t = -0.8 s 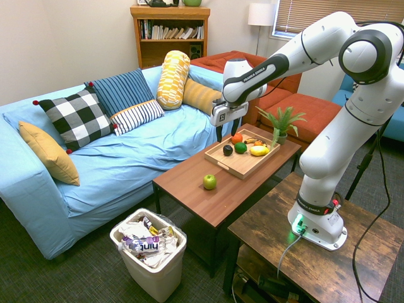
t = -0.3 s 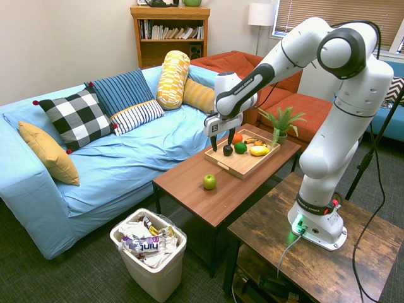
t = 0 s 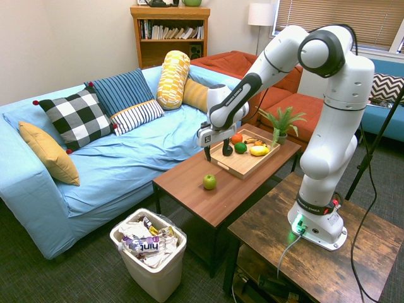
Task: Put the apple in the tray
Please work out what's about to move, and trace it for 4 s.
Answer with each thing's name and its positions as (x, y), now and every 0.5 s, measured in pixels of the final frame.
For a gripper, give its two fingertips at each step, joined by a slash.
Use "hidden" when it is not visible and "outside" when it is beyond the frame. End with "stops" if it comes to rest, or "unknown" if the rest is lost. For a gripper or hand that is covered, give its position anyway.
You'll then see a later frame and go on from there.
green apple: (210, 182) (210, 182) (210, 182) (210, 179) (216, 165) (234, 149) (245, 151) (247, 154) (247, 155)
robot gripper: (209, 161)/(225, 155) (205, 179)/(219, 173) (204, 184)/(218, 178) (204, 183)/(217, 178) (210, 169)/(222, 165) (228, 152)/(241, 149) (238, 153)/(251, 151) (242, 156)/(254, 154) (241, 154)/(254, 152)

